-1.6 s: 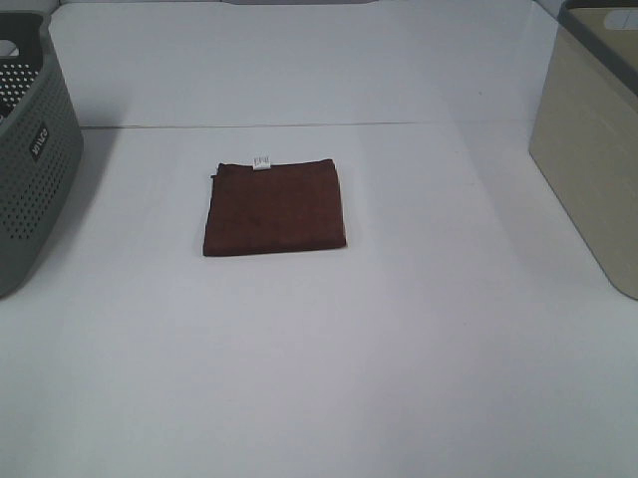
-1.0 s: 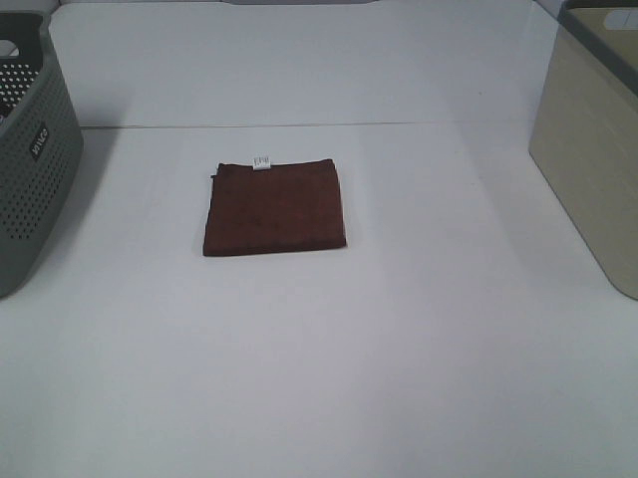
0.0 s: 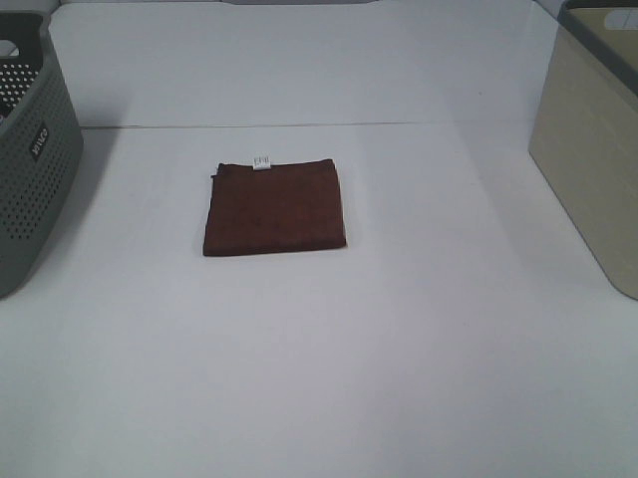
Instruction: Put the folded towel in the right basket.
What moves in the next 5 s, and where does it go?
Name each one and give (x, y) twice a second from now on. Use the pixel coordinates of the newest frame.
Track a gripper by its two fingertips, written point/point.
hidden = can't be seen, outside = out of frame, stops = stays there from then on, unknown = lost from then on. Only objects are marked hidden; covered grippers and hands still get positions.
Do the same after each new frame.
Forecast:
black robot gripper: outside outside outside outside outside outside outside outside outside (403, 163)/(460, 178) (353, 183)/(402, 202)

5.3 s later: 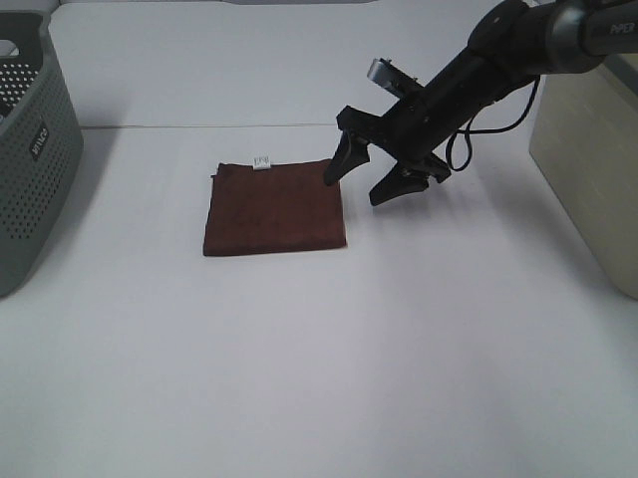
folded brown towel: (275, 208) (275, 208) (275, 208) (264, 209) (290, 212) (385, 171) (485, 130) (584, 90) (623, 59) hidden hidden
black robot gripper: (328, 183)/(374, 203) (316, 188)/(361, 206) (303, 192)/(348, 209) (299, 205)/(320, 208) (324, 195)/(333, 192) (388, 135)/(392, 130) outside outside outside outside outside

